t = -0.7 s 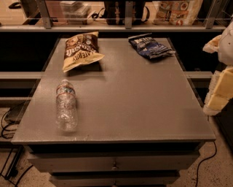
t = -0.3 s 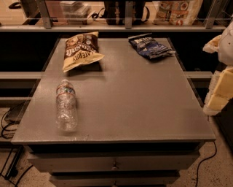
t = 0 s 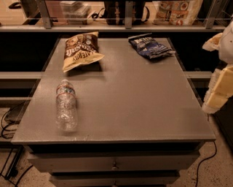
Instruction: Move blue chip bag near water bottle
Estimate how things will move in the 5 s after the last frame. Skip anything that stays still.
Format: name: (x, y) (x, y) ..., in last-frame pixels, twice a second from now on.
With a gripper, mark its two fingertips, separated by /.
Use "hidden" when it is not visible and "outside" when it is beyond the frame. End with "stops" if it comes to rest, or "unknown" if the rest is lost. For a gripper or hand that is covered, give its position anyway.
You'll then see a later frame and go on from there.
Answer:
robot gripper: (208, 111)/(206, 101) (197, 98)/(196, 90) (182, 83)/(183, 76) (169, 71)/(170, 66) (162, 69)/(163, 63) (152, 65)/(154, 60) (144, 64)/(146, 58) (141, 62)/(144, 56) (143, 59)/(147, 51) (147, 57)/(150, 49) (152, 55)/(153, 49)

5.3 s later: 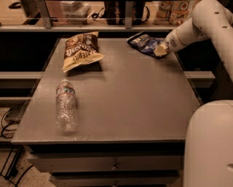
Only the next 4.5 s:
blue chip bag: (148, 45) (147, 46) (143, 49) (138, 53) (134, 60) (127, 66) (118, 75) (108, 84) (98, 93) (96, 96)
clear water bottle: (66, 106) (66, 106) (66, 106) (66, 106) (66, 106) (66, 106) (66, 106) (64, 107) (58, 107) (47, 108)
robot gripper: (155, 54)/(155, 50) (154, 52)/(154, 49) (152, 51)/(152, 49) (151, 53)/(150, 51) (150, 59)/(149, 56) (144, 66)/(143, 63) (137, 75)/(136, 71) (129, 85)/(128, 81) (119, 96)/(118, 91) (117, 102)/(116, 97)

